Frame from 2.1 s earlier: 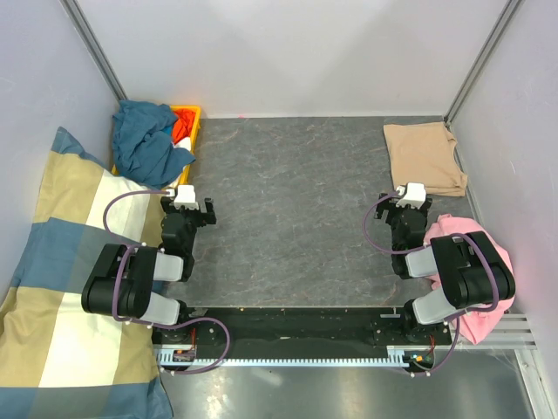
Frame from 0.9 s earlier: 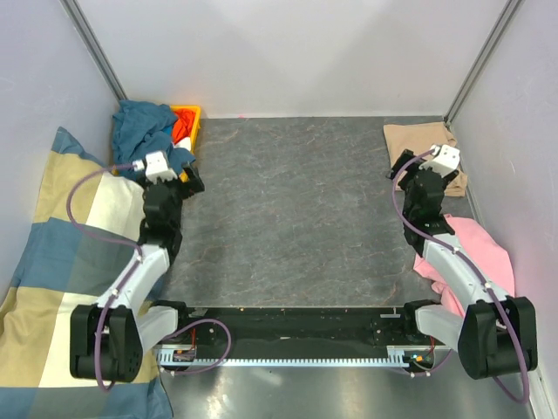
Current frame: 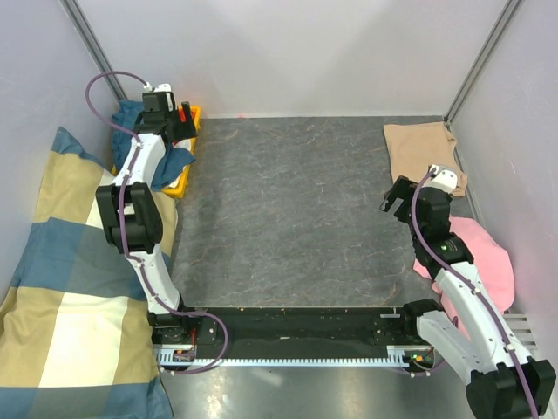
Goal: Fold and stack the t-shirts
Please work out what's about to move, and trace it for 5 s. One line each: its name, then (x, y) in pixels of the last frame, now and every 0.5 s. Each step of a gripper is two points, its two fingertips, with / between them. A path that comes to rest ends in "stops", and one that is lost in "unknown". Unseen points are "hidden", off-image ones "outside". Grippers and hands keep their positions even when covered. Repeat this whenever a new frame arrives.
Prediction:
dark blue t-shirt: (146, 144) (162, 134) (177, 124) (193, 113) (222, 153) (246, 188) (298, 220) (303, 224) stops
robot's left gripper: (167, 137)/(193, 132) (158, 149)/(183, 143) (165, 147)/(165, 147) (217, 58)/(217, 58) (275, 125)/(275, 125) (372, 200)/(372, 200) (390, 242)/(390, 242) (300, 226)/(328, 243) (247, 229)/(277, 229) (243, 246)/(271, 244) (239, 258)/(267, 255)
robot's right gripper: (387, 193)/(417, 204) (381, 197)/(411, 205) (380, 197)/(409, 206) (379, 198)/(408, 206) (379, 199)/(408, 207) (381, 201)/(411, 210) (404, 192)/(434, 208) (394, 193)/(424, 206) (367, 177)/(395, 185) (346, 165)/(372, 168) (355, 164)/(359, 165)

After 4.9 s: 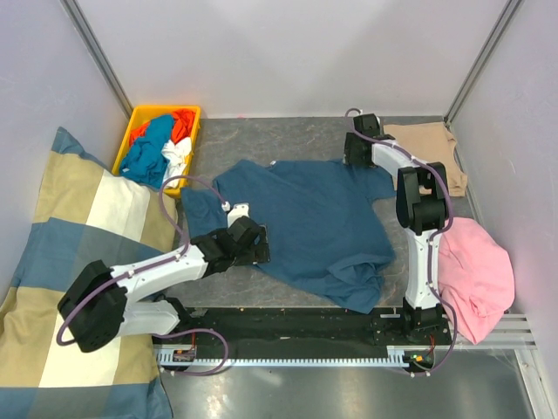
dark blue t-shirt: (305, 223) (308, 223) (301, 217) (296, 190) (301, 191) (301, 191) (301, 191) (302, 188) (300, 186) (293, 183) (287, 181)
robot's left gripper: (239, 255)/(267, 253) (263, 248)/(263, 248) (247, 176)/(247, 176) (257, 137)/(276, 134) (235, 151)/(261, 148) (233, 219)/(259, 213) (243, 197)/(268, 189) (260, 196)/(260, 196) (246, 128)/(246, 128) (234, 147)/(234, 147) (199, 140)/(199, 140)
robot's right gripper: (349, 164)/(367, 166) (356, 170)/(356, 170) (364, 205)/(364, 205) (372, 221)/(377, 223) (362, 203)/(386, 211) (345, 185)/(369, 190) (348, 197)/(373, 202) (350, 199)/(373, 203) (353, 207)/(378, 211) (361, 220)/(388, 226) (358, 244)/(384, 250)

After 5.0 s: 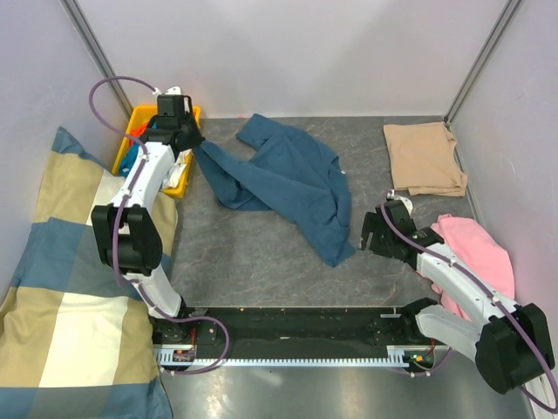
dark blue t-shirt: (287, 181) (287, 182) (287, 182) (284, 179) (262, 178) (264, 208) (266, 214) (266, 214) (264, 211) (247, 188) (266, 212)
robot's left gripper: (200, 139)/(200, 139) (204, 142)/(204, 142) (205, 143)/(205, 143) (205, 150)/(205, 150) (175, 134)/(175, 134) (180, 160)/(180, 160) (187, 168)/(187, 168) (186, 166)/(186, 166) (186, 168)/(186, 168) (163, 127)/(163, 127) (159, 158)/(159, 158)
robot's right gripper: (359, 244)/(385, 250) (338, 242)/(361, 245) (327, 238)/(347, 241) (332, 225)/(332, 225) (346, 189)/(346, 189) (348, 248)/(348, 248) (330, 260)/(343, 261) (333, 255)/(348, 255) (342, 252)/(342, 252) (353, 161)/(353, 161) (361, 200)/(361, 200)

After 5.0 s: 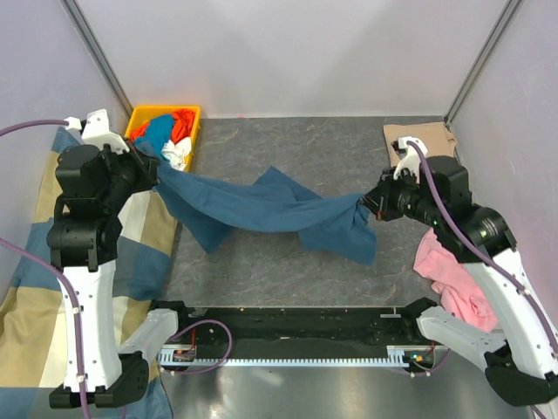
dark blue t-shirt: (266, 211) (265, 215) (264, 218) (264, 220) (264, 220) (264, 220) (264, 219) (270, 220) (286, 226) (298, 232) (298, 232)
robot's left gripper: (158, 158)/(158, 158) (194, 158)/(194, 158) (195, 152)/(195, 152) (198, 157)/(198, 157) (199, 158)/(199, 158) (199, 159)/(199, 159) (199, 160)/(199, 160) (227, 170)/(227, 170) (241, 199)/(241, 199) (214, 202)/(227, 199) (204, 201)/(222, 196)
robot's right gripper: (360, 198)/(360, 198) (339, 234)/(351, 235) (333, 218)/(361, 219) (335, 264)/(361, 268) (326, 271)/(353, 274) (328, 269)/(339, 271) (332, 269)/(332, 269) (371, 229)/(371, 229) (401, 221)/(401, 221) stops

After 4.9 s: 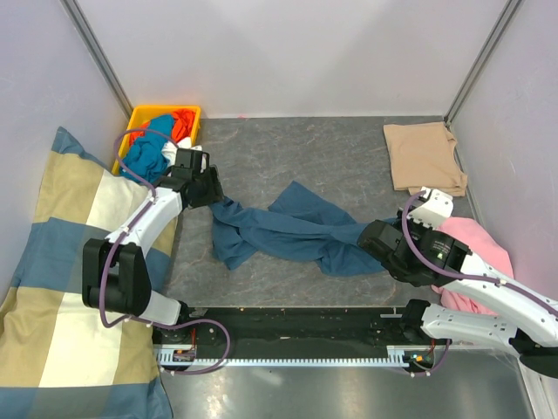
dark blue t-shirt: (298, 232) (298, 232) (298, 232) (298, 228) (301, 202) (300, 194) (298, 186) (290, 171) (306, 195) (307, 207) (298, 207)
robot's left gripper: (205, 202)/(223, 198) (204, 203)/(221, 198) (210, 206)/(214, 205) (211, 185)/(211, 185) (195, 114)/(195, 114) (192, 152)/(192, 152) (171, 134)/(171, 134) (148, 107)/(148, 107) (160, 121)/(160, 121) (202, 207)/(202, 207) (227, 145)/(227, 145)
robot's right gripper: (400, 222)/(400, 222) (399, 222)/(399, 222) (399, 222)/(399, 222) (398, 219)/(398, 219) (386, 135)/(386, 135) (375, 131)/(375, 131) (430, 98)/(430, 98) (439, 77)/(439, 77) (440, 96)/(440, 96) (389, 171)/(389, 171) (359, 137)/(359, 137)

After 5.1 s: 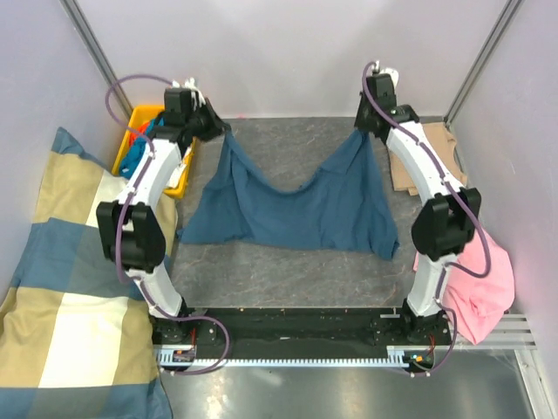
dark blue t-shirt: (296, 207) (301, 103) (288, 172) (297, 186) (299, 187) (300, 193) (301, 197) (301, 197) (301, 197) (303, 196) (308, 195)
robot's left gripper: (229, 127)/(229, 127) (182, 99)/(182, 99) (216, 229)/(216, 229) (207, 230)/(207, 230) (193, 235)/(193, 235) (184, 242)/(208, 226) (190, 205)/(214, 191) (245, 214)/(271, 209) (241, 219)/(267, 214) (233, 223)/(259, 217) (218, 233)/(245, 226)
robot's right gripper: (365, 120)/(365, 120) (436, 78)/(436, 78) (379, 226)/(379, 226) (383, 234)/(383, 234) (402, 244)/(402, 244) (404, 237)/(420, 247) (387, 197)/(405, 205) (336, 197)/(354, 199) (338, 207)/(359, 207) (340, 203)/(364, 205) (361, 199)/(385, 205)

